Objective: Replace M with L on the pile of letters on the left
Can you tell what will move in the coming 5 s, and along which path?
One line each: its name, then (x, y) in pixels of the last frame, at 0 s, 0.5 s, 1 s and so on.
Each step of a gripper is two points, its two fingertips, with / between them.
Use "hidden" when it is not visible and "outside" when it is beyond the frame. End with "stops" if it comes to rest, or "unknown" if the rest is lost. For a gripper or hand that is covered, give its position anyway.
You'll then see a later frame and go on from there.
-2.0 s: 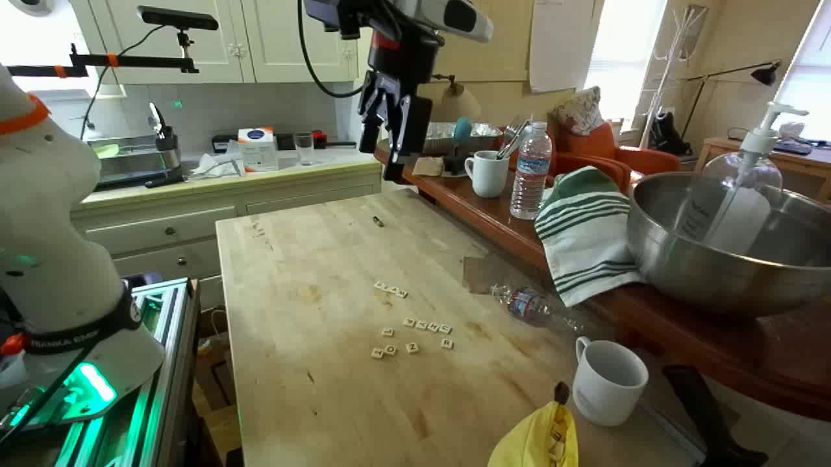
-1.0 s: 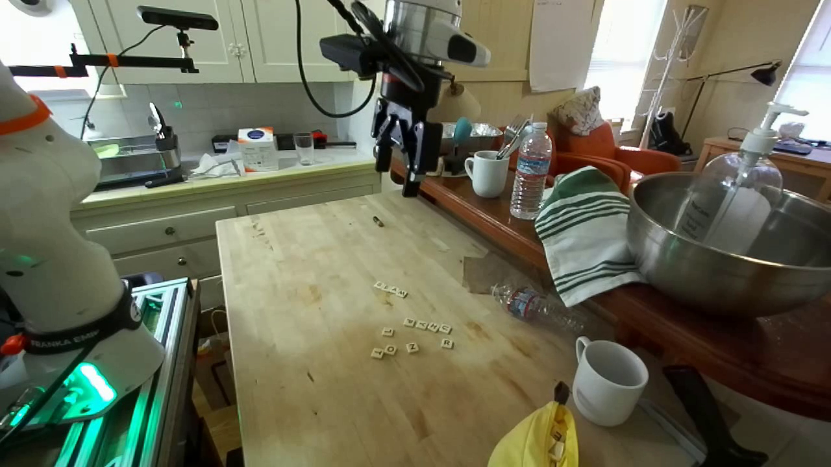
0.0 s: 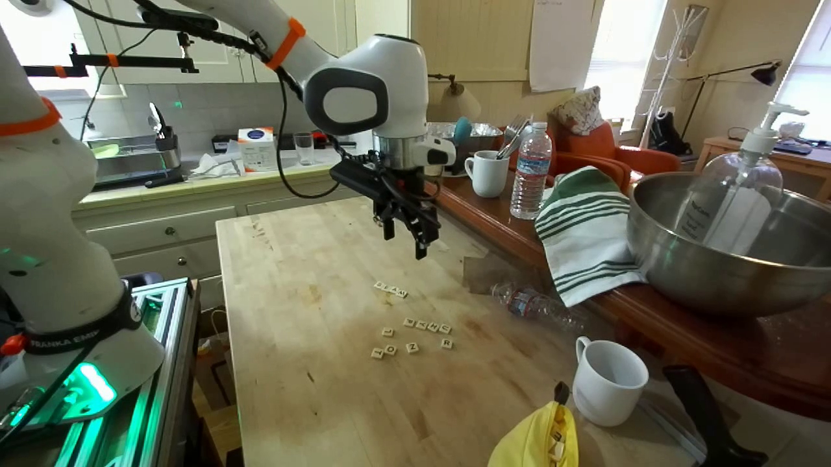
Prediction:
cream letter tile M: (401, 293) (401, 293) (401, 293) (401, 293) (401, 293) (402, 294) (410, 301) (423, 320) (430, 329) stops
gripper: (421, 257)/(391, 240) (419, 260)/(389, 241) (419, 269)/(394, 254) (406, 282)/(398, 277) (401, 290)/(401, 290) (402, 293)/(402, 293) (409, 296)/(408, 296) (426, 317)/(425, 317) (434, 329)/(433, 328) (430, 305)/(430, 305) (401, 317)/(401, 317)

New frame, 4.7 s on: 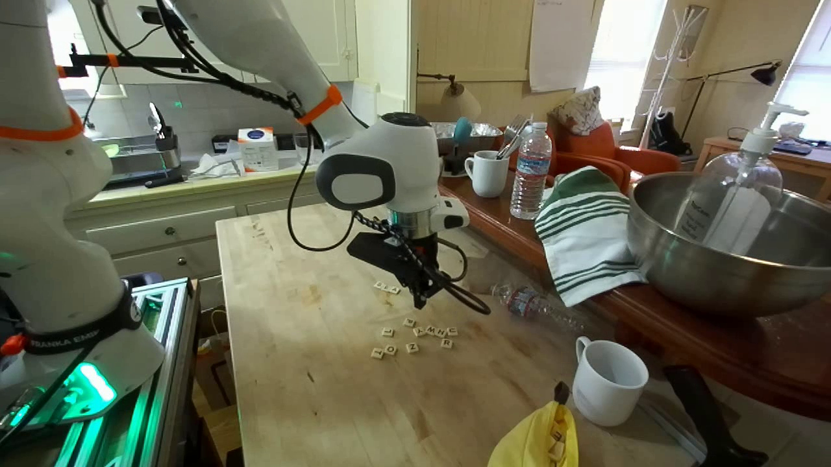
cream letter tile L: (387, 332) (387, 332) (387, 332) (387, 332) (387, 333) (387, 332) (387, 326) hidden (400, 306) stops
gripper: (422, 306)/(421, 306) (392, 324)/(391, 324) (385, 330)/(384, 330) (391, 330)/(390, 330) (390, 335)/(389, 335) (390, 334)/(390, 334) (389, 323)/(389, 323) (395, 310)/(395, 310) (399, 308)/(399, 307) (403, 301)/(403, 300) (406, 296)/(406, 296)

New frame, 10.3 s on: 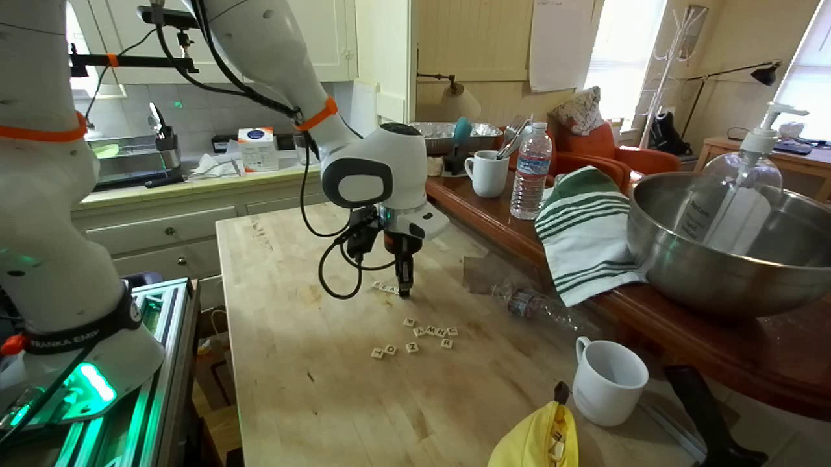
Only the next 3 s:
gripper: (405, 295)/(405, 295) (406, 291)/(406, 291) (405, 277)/(405, 277) (403, 268)/(398, 264) (405, 269)/(381, 258) (407, 266)/(373, 255) (405, 264)/(369, 254)

